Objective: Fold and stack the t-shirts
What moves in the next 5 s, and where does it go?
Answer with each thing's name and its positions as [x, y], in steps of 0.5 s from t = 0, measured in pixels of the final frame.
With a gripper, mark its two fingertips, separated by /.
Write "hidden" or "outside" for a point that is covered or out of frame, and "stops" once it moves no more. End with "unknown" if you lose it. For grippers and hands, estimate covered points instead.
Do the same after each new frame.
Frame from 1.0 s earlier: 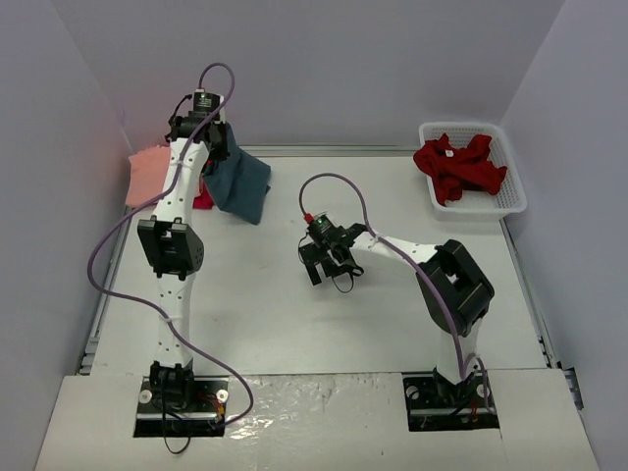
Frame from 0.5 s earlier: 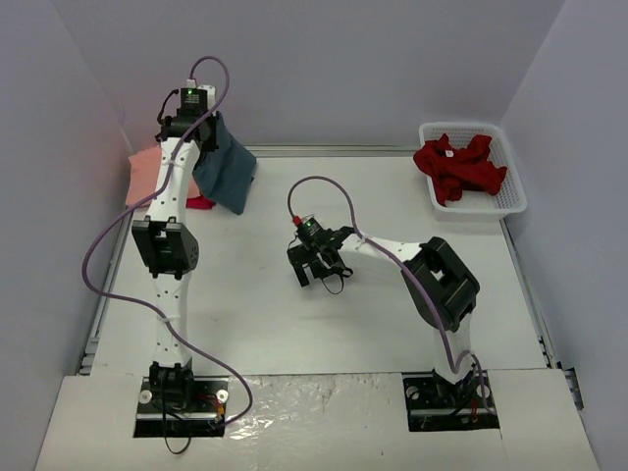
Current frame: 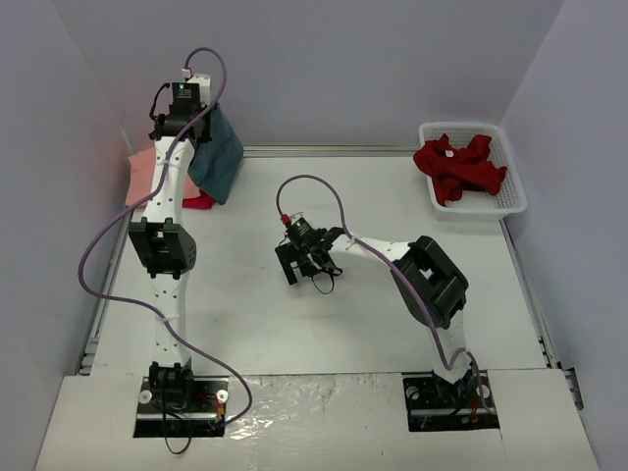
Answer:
folded teal t-shirt: [214, 160] [211, 157] [199, 148] [189, 146] [178, 158] [167, 170] stops
robot's left gripper: [200, 136]/[204, 136] [196, 133]/[200, 134] [181, 128]/[185, 129] [169, 125]/[173, 125] [163, 128]/[167, 128] [133, 143]/[149, 144] [138, 123]/[157, 121] [178, 174]/[199, 171] [200, 222]/[229, 221] [198, 223]/[229, 225] [200, 229]/[230, 233]
robot's right gripper: [293, 280]/[323, 266] [285, 277]/[315, 263] [281, 275]/[310, 261] [278, 274]/[308, 260] [277, 274]/[306, 259] [274, 276]/[303, 261] [261, 287]/[291, 270] [291, 283]/[322, 267] [349, 232]/[387, 227] [365, 232]/[404, 232] [378, 227]/[418, 233]

